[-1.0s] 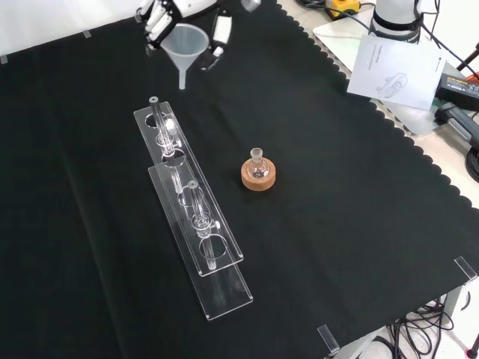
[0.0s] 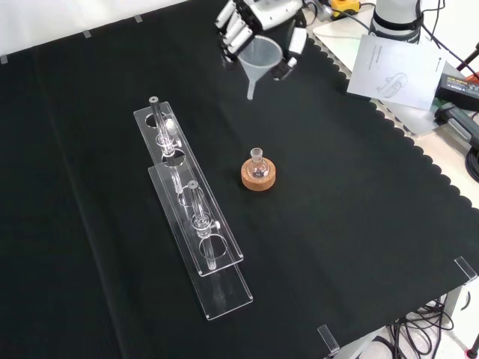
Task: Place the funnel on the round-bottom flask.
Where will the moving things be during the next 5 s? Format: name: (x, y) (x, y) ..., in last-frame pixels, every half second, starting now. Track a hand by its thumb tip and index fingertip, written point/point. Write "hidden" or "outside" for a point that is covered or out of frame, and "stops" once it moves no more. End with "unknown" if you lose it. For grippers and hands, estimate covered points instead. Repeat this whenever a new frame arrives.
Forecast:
translucent plastic funnel: (258, 60) (269, 87) (271, 107) (264, 116) (256, 116) (247, 110) (243, 107) (256, 118) (263, 122) (264, 120) (261, 117)
white five-fingered robot hand: (277, 78)/(228, 64) (288, 103)/(242, 95) (289, 122)/(244, 114) (282, 130)/(237, 124) (274, 130)/(228, 124) (265, 125)/(220, 118) (261, 123)/(215, 115) (274, 132)/(229, 126) (282, 136)/(236, 132) (281, 135)/(236, 131) (279, 133)/(233, 128)

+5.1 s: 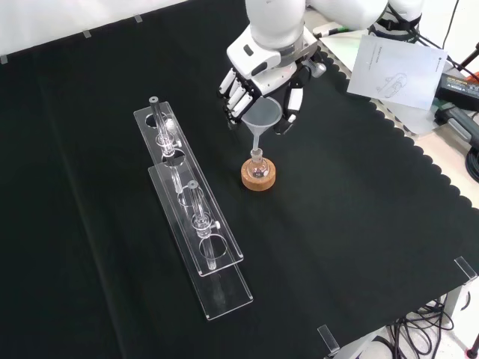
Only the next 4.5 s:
translucent plastic funnel: (260, 117) (259, 122) (266, 129) (265, 130) (264, 132) (263, 134) (262, 136) stops
white five-fingered robot hand: (278, 132)/(233, 127) (276, 137)/(231, 132) (284, 143)/(239, 139) (283, 144)/(238, 141) (282, 145)/(237, 143) (281, 147)/(236, 144) (280, 149)/(234, 148) (283, 150)/(231, 152) (290, 146)/(228, 147) (296, 133)/(226, 131)

